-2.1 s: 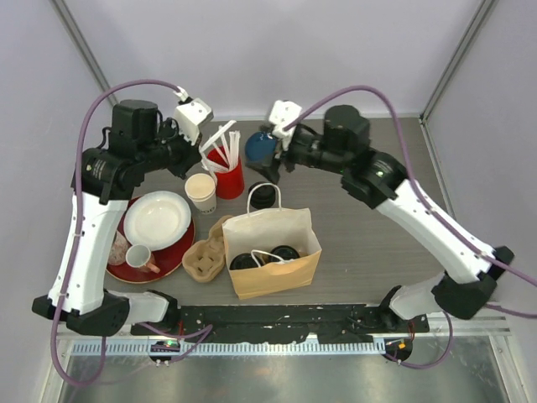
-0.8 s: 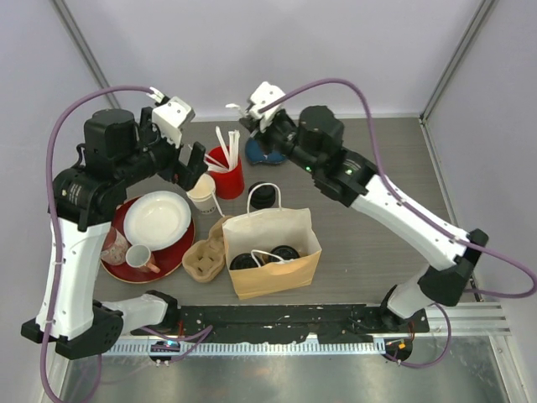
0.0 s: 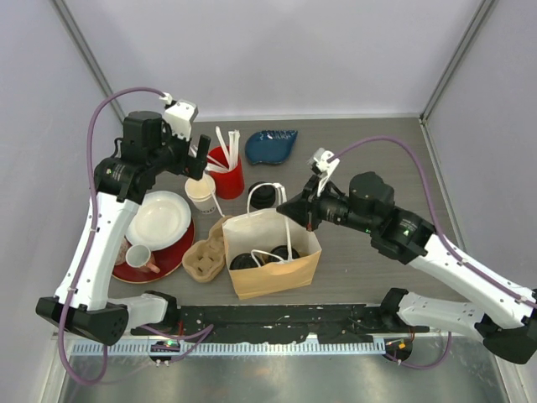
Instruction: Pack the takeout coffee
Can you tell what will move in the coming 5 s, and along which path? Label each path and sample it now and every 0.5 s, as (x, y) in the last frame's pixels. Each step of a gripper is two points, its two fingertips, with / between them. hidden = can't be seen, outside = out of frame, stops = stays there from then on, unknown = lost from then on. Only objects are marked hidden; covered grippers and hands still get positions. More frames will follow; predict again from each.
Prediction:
white wrapped straw: (286, 221) (295, 230) (303, 235) stops
white wrapped straw: (211, 189) (211, 189) (211, 189) (211, 188) (207, 187) (204, 184) (203, 180) (202, 172) (207, 176) (209, 179) (211, 176)
robot's left gripper: (174, 149)/(206, 161) (174, 150)/(206, 162) (172, 152)/(199, 159) (194, 168)/(206, 168) (202, 165)/(205, 165) (204, 164)/(205, 164) (203, 161)/(204, 161) (200, 148)/(201, 148) (209, 157)/(210, 157) (208, 162)/(211, 163) (207, 163)/(210, 164)
robot's right gripper: (279, 207)/(279, 206) (281, 224)/(291, 208) (292, 212)/(309, 191) stops

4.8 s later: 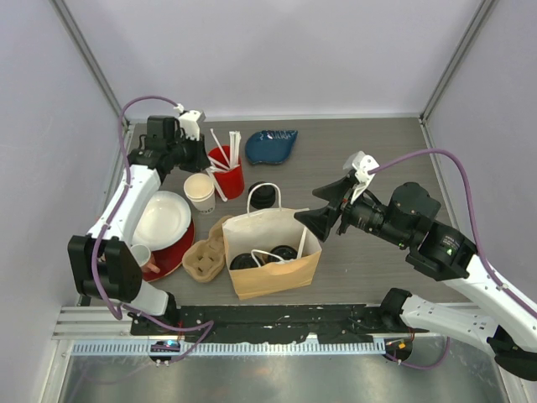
white wrapped straw: (211, 175) (212, 179) (213, 180) (211, 180) (207, 178) (203, 175) (201, 175) (233, 161) (295, 130) (305, 162) (298, 215)
robot's left gripper: (208, 163)/(210, 163) (205, 163)/(209, 165) (202, 165)/(207, 166) (202, 164)/(202, 164) (196, 159)/(196, 159) (188, 151)/(188, 152) (188, 159)/(188, 159) (185, 156)/(189, 158) (160, 145)/(193, 159) (165, 151)/(197, 165) (166, 153)/(198, 166)
robot's right gripper: (295, 213)/(312, 191) (296, 213)/(313, 190) (297, 214)/(314, 191) (297, 215)/(313, 192) (294, 213)/(311, 190) (227, 167)/(241, 140) (201, 183)/(208, 157) (195, 172)/(195, 171) (257, 112)/(258, 112) (312, 168)/(312, 167) (297, 204)/(298, 204)

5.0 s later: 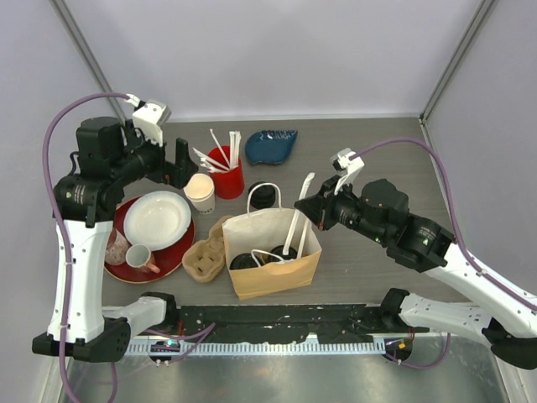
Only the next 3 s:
white wrapped straw: (297, 213) (303, 235) stops
robot's left gripper: (166, 152)/(198, 166) (167, 153)/(198, 167) (173, 163)/(203, 175) (176, 195)/(205, 204) (168, 207)/(198, 212) (164, 208)/(194, 211) (164, 209)/(194, 212)
robot's right gripper: (297, 203)/(298, 202) (291, 220)/(312, 204) (320, 165)/(356, 155) (367, 184)/(397, 188) (363, 206)/(391, 211) (362, 200)/(390, 204) (361, 200)/(388, 203)

